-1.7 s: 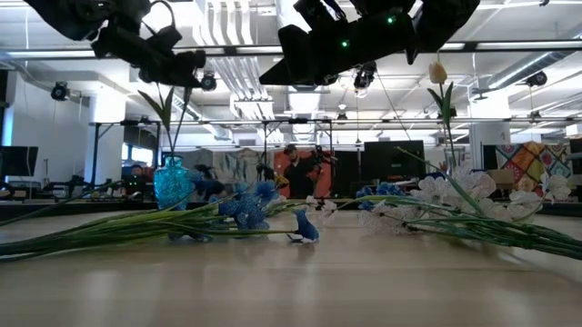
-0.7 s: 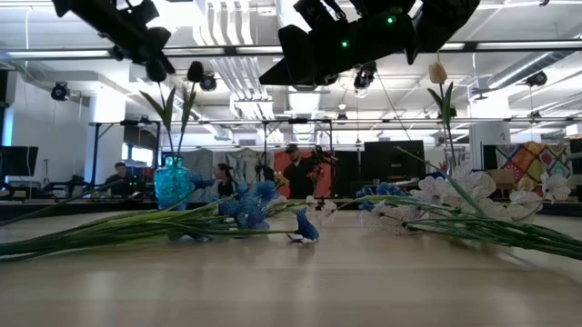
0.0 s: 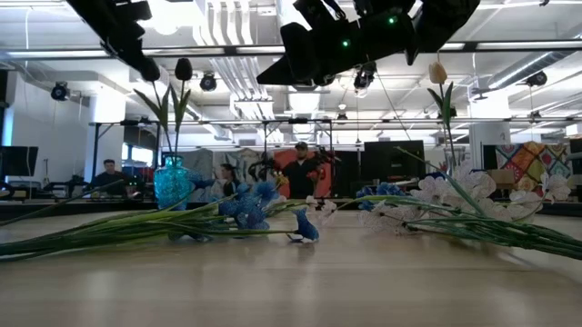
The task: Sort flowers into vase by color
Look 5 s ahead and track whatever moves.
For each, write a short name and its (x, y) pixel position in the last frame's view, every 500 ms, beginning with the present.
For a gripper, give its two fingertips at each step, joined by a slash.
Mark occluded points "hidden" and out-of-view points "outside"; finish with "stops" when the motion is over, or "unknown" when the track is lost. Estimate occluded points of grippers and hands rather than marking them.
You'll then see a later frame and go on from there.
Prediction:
dark purple tulip: (163, 124) (169, 124) (174, 124) (174, 124) (167, 124) (180, 125) (194, 129) (199, 133) stops
dark purple tulip: (178, 123) (181, 123) (184, 124) (186, 124) (178, 123) (185, 125) (198, 131) stops
robot's left gripper: (152, 78)/(152, 78) (163, 98)/(163, 98) (192, 100)/(192, 100) (187, 99)/(187, 99) (156, 107)/(156, 107) (182, 111)/(182, 111) (201, 116)/(201, 116) (198, 109)/(198, 109) (186, 92)/(186, 92) (173, 78)/(173, 78) (68, 131)/(68, 131)
robot's right gripper: (262, 79)/(262, 79) (263, 82)/(263, 82) (264, 87)/(265, 87) (265, 91)/(266, 91) (265, 90)/(265, 90) (265, 90)/(265, 90) (267, 95)/(267, 95) (271, 104)/(271, 104) (286, 109)/(286, 109) (313, 101)/(313, 101) (317, 103)/(318, 103)

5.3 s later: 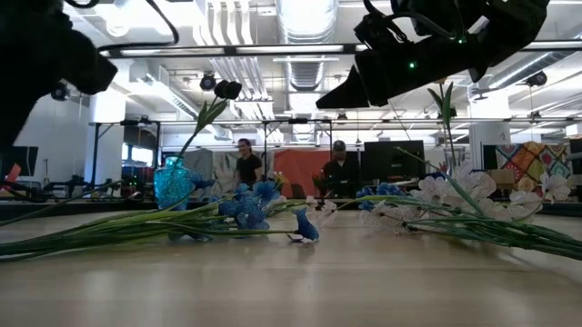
cream tulip: hidden hidden hidden (7, 210) (15, 204) (45, 184) (75, 165) (131, 133) (209, 92) (279, 54) (288, 39)
robot's left gripper: outside outside outside outside outside outside (28, 205)/(29, 205) (204, 80)/(204, 80) (281, 33)/(281, 33) (288, 20)/(288, 20) (287, 11)/(287, 11)
robot's right gripper: (317, 104)/(318, 104) (317, 102)/(317, 102) (317, 101)/(317, 101) (317, 101)/(317, 101) (317, 101)/(317, 101) (317, 101)/(317, 101) (314, 95)/(314, 95) (307, 80)/(307, 80) (293, 65)/(293, 66) (289, 38)/(290, 50) (277, 32)/(278, 41)

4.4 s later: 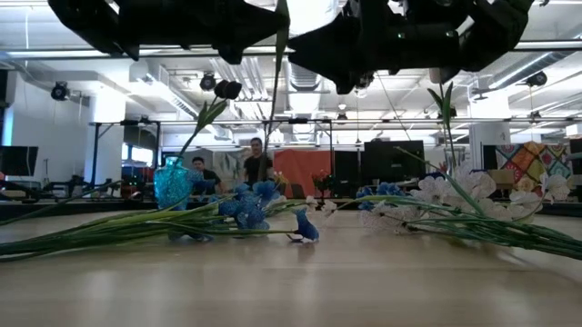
cream tulip: (277, 56) (287, 41) (297, 26) (317, 9) (413, 23) (474, 35) (470, 52) (453, 74) (450, 77) (451, 73) (447, 87)
robot's left gripper: (288, 21)/(288, 21) (288, 12)/(288, 12) (286, 18)/(287, 16) (270, 46)/(271, 39) (237, 54)/(236, 49) (237, 57)/(236, 52) stops
robot's right gripper: (289, 43)/(290, 55) (279, 31)/(280, 40) (278, 41)/(278, 42) (317, 22)/(317, 23) (422, 10)/(422, 10) (468, 21)/(469, 21) (464, 38)/(464, 38) (443, 72)/(444, 72) (447, 57)/(448, 57) (451, 50)/(451, 50) (441, 68)/(442, 68)

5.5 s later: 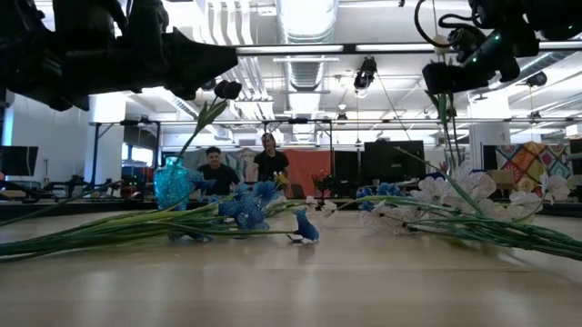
cream tulip: (447, 104) (452, 119) (456, 122) stops
blue flower bunch with green stems: (164, 225) (164, 225) (164, 225) (164, 225) (164, 225) (164, 225) (164, 225) (160, 223) (153, 216) stops
robot's left gripper: (238, 60)/(237, 56) (238, 66)/(237, 61) (239, 70)/(238, 65) (240, 74)/(239, 70) (284, 118)/(284, 117) (274, 169)/(275, 169) (162, 177)/(161, 172) (133, 224)/(134, 215) (132, 217)/(132, 217) (126, 179)/(124, 177) (53, 202)/(34, 196)
robot's right gripper: (446, 90)/(451, 89) (448, 97)/(459, 95) (456, 90)/(474, 84) (467, 76)/(485, 71) (489, 74)/(491, 73) (488, 84)/(488, 84) (482, 82)/(482, 82) stops

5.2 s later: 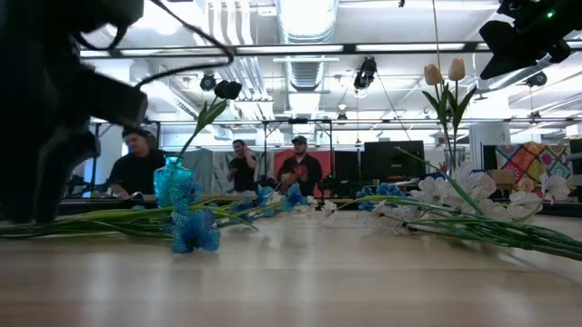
blue flower bunch with green stems: (150, 220) (160, 196) (196, 124) (223, 61) (194, 53) (179, 59) (185, 81) (190, 95) (180, 93) (163, 88) (152, 87)
robot's left gripper: (43, 222)/(20, 222) (39, 242)/(18, 247) (154, 167)/(154, 167) (223, 79)/(223, 79) (190, 59)/(190, 59) (182, 80)/(182, 80) (186, 102)/(186, 102) (187, 116)/(192, 116) (180, 113)/(192, 115) (163, 103)/(176, 106) (149, 99)/(162, 103)

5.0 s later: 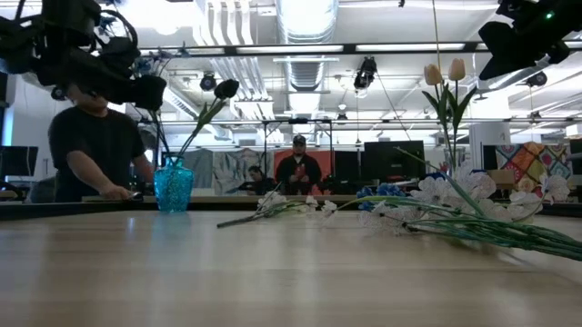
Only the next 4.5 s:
blue flower bunch with green stems: (151, 87) (155, 75) (174, 94) (176, 100) (177, 114) (178, 116) stops
robot's left gripper: (148, 100)/(161, 103) (152, 89)/(165, 92) (176, 111)/(180, 113) (176, 113)/(188, 118) (164, 115)/(179, 121) (152, 102)/(167, 104) (189, 83)/(197, 80) (217, 115)/(222, 111) (238, 166)/(240, 165) (247, 209)/(258, 210)
robot's right gripper: (479, 82)/(479, 82) (478, 81)/(478, 81) (478, 81)/(478, 81) (478, 81)/(478, 81) (478, 81)/(478, 81) (478, 81)/(478, 81) (467, 72)/(467, 72) (449, 83)/(449, 83) (451, 81)/(451, 81) (455, 83)/(455, 83)

